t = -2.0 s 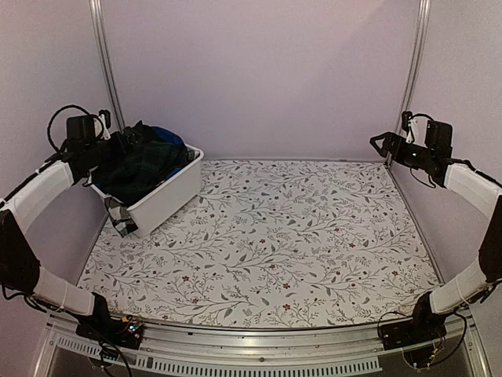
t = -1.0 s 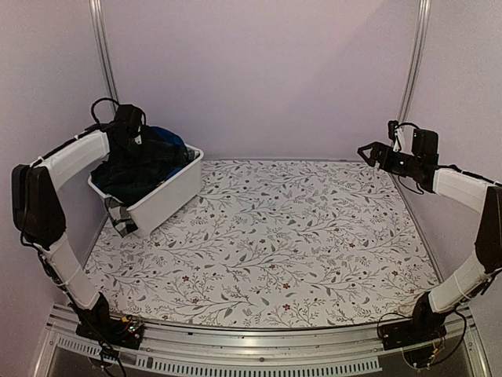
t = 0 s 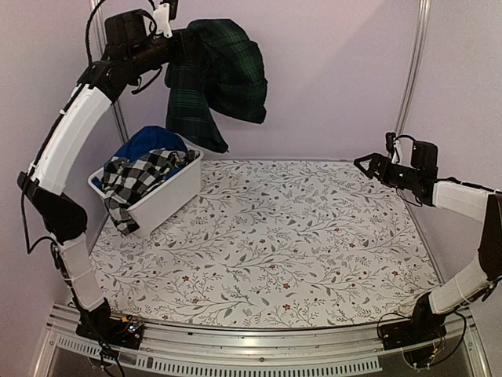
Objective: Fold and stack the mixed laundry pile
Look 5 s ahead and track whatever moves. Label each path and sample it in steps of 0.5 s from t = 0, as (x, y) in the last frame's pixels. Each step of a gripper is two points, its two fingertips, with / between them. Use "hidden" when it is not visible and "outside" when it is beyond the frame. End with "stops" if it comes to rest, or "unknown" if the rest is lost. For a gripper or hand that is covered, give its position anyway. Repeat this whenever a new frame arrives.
dark green plaid skirt: (216, 79) (287, 168) (266, 212) (256, 202) (255, 201) (255, 202) (263, 202) (271, 191) (276, 191) (280, 192) (283, 195)
robot's left gripper: (198, 38)/(199, 38) (277, 120)/(277, 120) (261, 178)/(261, 177) (226, 175)/(244, 173) (207, 184)/(228, 184) (194, 183)/(216, 182) (196, 182)/(217, 182) (219, 209)/(241, 225) (246, 182)/(272, 206) (263, 188)/(263, 188) (268, 167)/(269, 167)
robot's right gripper: (354, 162)/(369, 170) (362, 168)/(378, 177) (340, 192)/(353, 197) (305, 217)/(323, 218) (249, 227)/(266, 219) (224, 257)/(242, 243) (278, 242)/(279, 241) (285, 194)/(287, 193) (276, 194)/(278, 193) (272, 195)/(284, 188) (276, 218)/(293, 193)

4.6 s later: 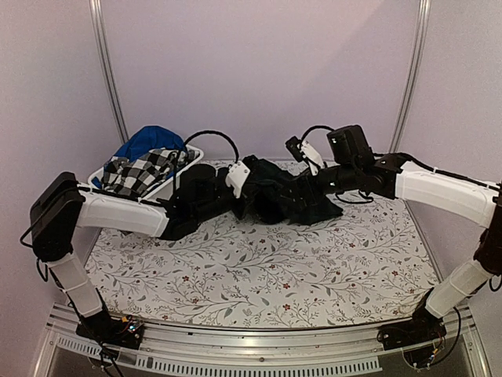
dark green plaid skirt: (281, 192) (284, 195) (287, 196) (290, 187) (292, 179) (292, 176) (294, 175) (299, 176) (304, 176) stops
robot's left gripper: (261, 185)/(261, 185) (271, 170)/(271, 170) (274, 173)/(274, 174) (238, 144)/(256, 150) (210, 179)/(230, 190) (212, 196)/(228, 210) (223, 214)/(234, 232) (242, 209)/(251, 230) (249, 227)/(259, 252) (250, 206)/(250, 206) (220, 110)/(220, 110)
robot's right gripper: (276, 197)/(294, 182) (279, 204)/(298, 182) (284, 176)/(288, 171) (289, 120)/(291, 119) (302, 99)/(304, 98) (300, 100)/(302, 99) (300, 100)/(302, 99) (303, 103)/(305, 102) (308, 100)/(310, 99) (320, 104)/(323, 103) (373, 93)/(375, 93)

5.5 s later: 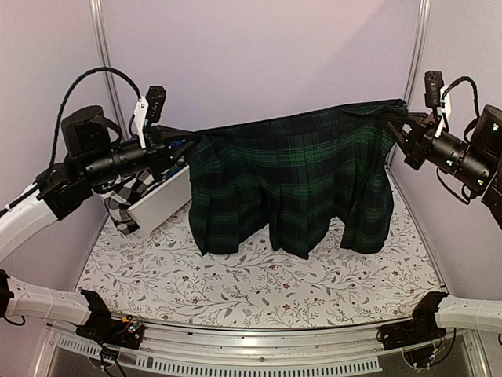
dark green plaid skirt: (294, 174) (291, 185) (300, 141) (296, 171) (297, 188) (303, 152) (318, 155) (341, 152) (344, 203) (340, 223) (340, 223)
robot's left gripper: (199, 137)/(199, 137) (214, 136)/(214, 136) (246, 95)/(246, 95) (231, 179)/(231, 179) (233, 194)/(233, 194) (226, 91)/(227, 91) (243, 89)/(244, 90) (223, 104)/(223, 105) (242, 171)/(250, 187) (263, 208)/(270, 219) (266, 235)/(275, 242)
robot's right gripper: (381, 116)/(382, 115) (365, 126)/(366, 126) (362, 93)/(364, 93) (348, 182)/(349, 182) (356, 188)/(359, 187) (382, 98)/(384, 97) (368, 96)/(370, 96) (364, 127)/(366, 126) (352, 153)/(353, 152) (357, 172)/(359, 171) (360, 173)/(361, 172)

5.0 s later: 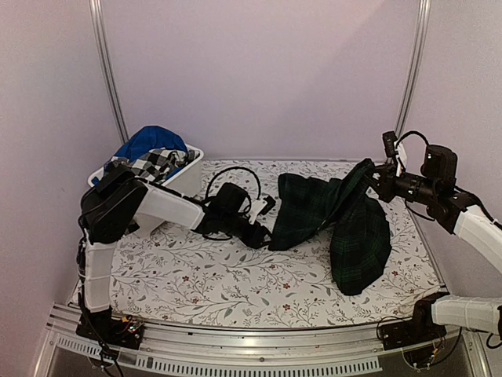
dark green plaid skirt: (340, 223) (340, 223) (333, 217) (301, 185) (294, 123) (284, 192) (276, 198) (276, 198) (280, 216) (287, 238) (292, 251)
robot's left gripper: (266, 235)/(275, 242) (275, 247)/(277, 249) (271, 212)/(271, 212) (256, 129)/(256, 129) (223, 82)/(223, 82) (219, 183)/(222, 184) (206, 170)/(223, 175) (221, 197)/(235, 200) (216, 215)/(231, 218) (235, 205)/(248, 209) (235, 195)/(249, 200)
robot's right gripper: (360, 173)/(361, 172) (360, 173)/(362, 173) (363, 160)/(364, 160) (375, 105)/(376, 104) (351, 83)/(353, 83) (338, 170)/(350, 150) (327, 144)/(335, 138) (301, 195)/(306, 194) (306, 229)/(312, 230) (271, 285)/(278, 285) (289, 227)/(299, 228)

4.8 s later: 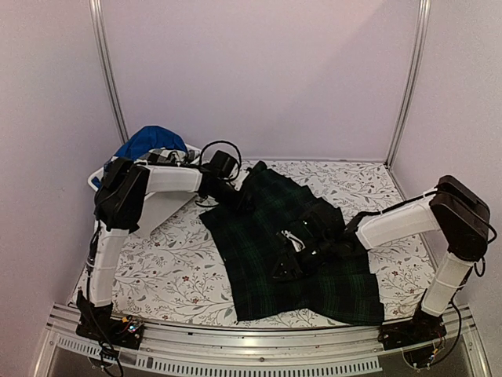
dark green plaid skirt: (292, 251) (292, 251) (289, 250) (289, 253) (290, 257) (291, 260) (284, 250) (282, 247) (289, 250) (294, 241) (299, 232)
robot's left gripper: (240, 204)/(254, 209) (235, 206)/(251, 211) (233, 213)/(247, 218) (228, 187)/(243, 193) (238, 195)/(250, 203) (253, 199)/(257, 203) (241, 182)/(241, 182) (256, 188)/(256, 188) (270, 263)/(270, 263) (267, 287)/(267, 287) (283, 232)/(283, 232)
robot's right gripper: (270, 278)/(280, 278) (287, 196)/(297, 195) (287, 216)/(295, 215) (299, 232)/(308, 232) (308, 215)/(318, 215) (330, 200)/(340, 202) (333, 195)/(343, 198) (338, 188)/(347, 191) (357, 171)/(368, 174) (332, 206)/(340, 208) (345, 172)/(353, 176)

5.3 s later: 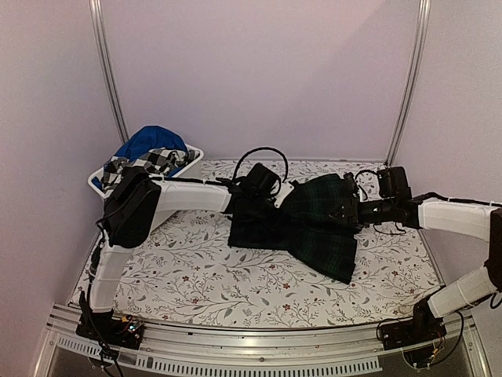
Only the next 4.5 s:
dark green plaid skirt: (302, 225) (300, 224) (297, 222) (296, 226) (296, 232) (296, 233) (297, 234) stops
robot's left gripper: (287, 220)/(287, 220) (275, 236)/(275, 236) (283, 215)/(283, 215) (275, 253)/(275, 253) (277, 241)/(277, 241) (286, 220)/(286, 220) (286, 256)/(286, 256) (274, 259)/(278, 269) (260, 199)/(271, 208) (243, 233)/(252, 240)
robot's right gripper: (325, 216)/(333, 218) (311, 254)/(319, 258) (324, 243)/(332, 247) (334, 223)/(348, 225) (317, 233)/(334, 224) (312, 237)/(319, 232) (319, 245)/(325, 242) (319, 231)/(335, 226) (305, 209)/(323, 208) (310, 227)/(325, 228)

